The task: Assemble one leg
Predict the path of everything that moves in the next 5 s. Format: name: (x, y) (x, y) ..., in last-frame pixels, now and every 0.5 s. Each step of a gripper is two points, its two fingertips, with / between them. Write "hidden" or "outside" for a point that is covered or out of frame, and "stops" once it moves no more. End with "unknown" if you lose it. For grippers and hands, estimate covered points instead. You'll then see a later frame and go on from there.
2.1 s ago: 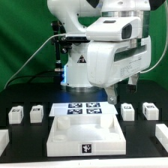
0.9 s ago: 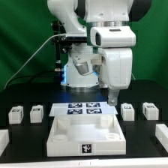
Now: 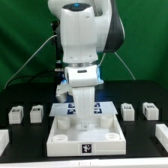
white square tabletop: (86, 135) (86, 135) (87, 136) (101, 140) (128, 146) stops
gripper: (85, 128)/(83, 118) (84, 125)/(84, 122) (84, 124)/(84, 123) (95, 126)/(95, 125) (121, 133)/(121, 132) (122, 137)/(119, 129) (123, 139)/(118, 126) (123, 139)/(119, 126) (137, 116)/(151, 108) (145, 113)/outside (145, 107)/outside

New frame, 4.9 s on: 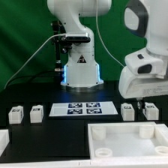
white table leg with tags: (151, 111) (151, 111) (151, 111) (151, 111) (151, 111) (154, 104) (160, 86) (165, 86) (166, 86) (160, 99) (166, 103)
gripper: (145, 108)/outside (143, 108)/(166, 107) (142, 110)/(163, 110) (143, 111)/(160, 111) (147, 111)/(156, 111) (147, 109)/(157, 110) (155, 86)/(166, 86) (166, 88)/outside outside (155, 98)/(166, 96) (166, 101)/outside

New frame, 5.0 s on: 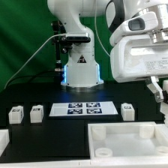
white table leg with tags: (166, 103) (164, 114) (161, 124) (164, 126) (164, 131) (162, 132) stops
gripper: (166, 101)/outside (159, 115)/outside (152, 127)/(165, 125) (159, 125)/outside (159, 131)/outside (157, 131)/outside (149, 133)/outside (149, 133)/outside (149, 132)/outside (154, 114)/outside (154, 124)/outside

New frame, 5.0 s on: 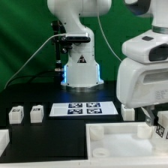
gripper: (154, 124)/outside (159, 131)/outside (163, 130)/outside (164, 131)/outside (158, 129)/outside (162, 127)/outside (161, 125)/outside (153, 127)/outside (153, 128)/outside (161, 127)/outside outside

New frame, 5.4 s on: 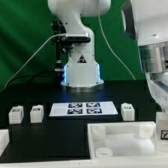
gripper: outside (156, 131)/outside (156, 134)/outside (156, 133)/outside (164, 134)/outside (166, 130)/outside (155, 130)/outside (151, 132)/outside (156, 131)/outside (165, 130)/(166, 136) (165, 128)/(166, 139)

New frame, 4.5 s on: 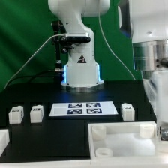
gripper: (165, 130)/(166, 136) (165, 128)/(166, 139) (152, 130)/outside (150, 132)/outside (158, 132)/outside outside/(166, 140) (163, 131)/outside (149, 132)/outside (156, 134)/outside (158, 132)/(165, 139) (162, 131)/(162, 138)

